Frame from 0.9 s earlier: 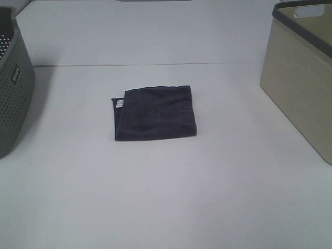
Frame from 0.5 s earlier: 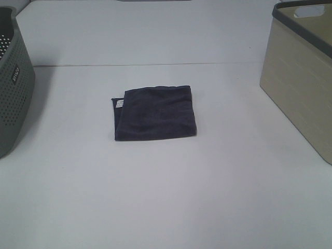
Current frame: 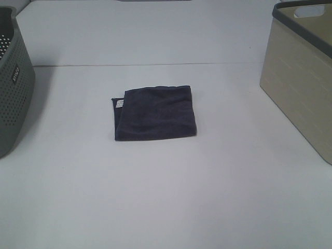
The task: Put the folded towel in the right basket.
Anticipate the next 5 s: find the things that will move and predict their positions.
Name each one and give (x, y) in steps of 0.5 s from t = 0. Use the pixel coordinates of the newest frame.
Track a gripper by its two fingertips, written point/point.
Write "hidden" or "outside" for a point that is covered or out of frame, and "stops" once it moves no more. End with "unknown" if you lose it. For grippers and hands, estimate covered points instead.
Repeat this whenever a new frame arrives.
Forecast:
dark folded towel: (155, 113) (155, 113) (155, 113) (155, 113) (155, 113) (155, 113) (155, 113) (155, 113) (155, 113) (155, 113) (122, 120)
black robot gripper: outside outside outside outside outside outside outside outside (173, 95)/(203, 110) (164, 94)/(194, 109) (142, 118)/(150, 121)

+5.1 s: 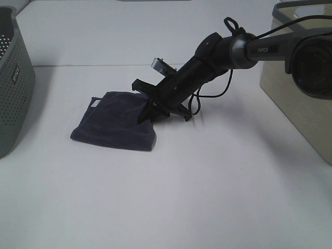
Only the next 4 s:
dark folded towel: (117, 121) (163, 41) hidden (314, 2) hidden hidden hidden hidden hidden
black robot gripper: (139, 122)/(144, 122) outside outside outside (319, 33)/(331, 36) outside outside outside outside

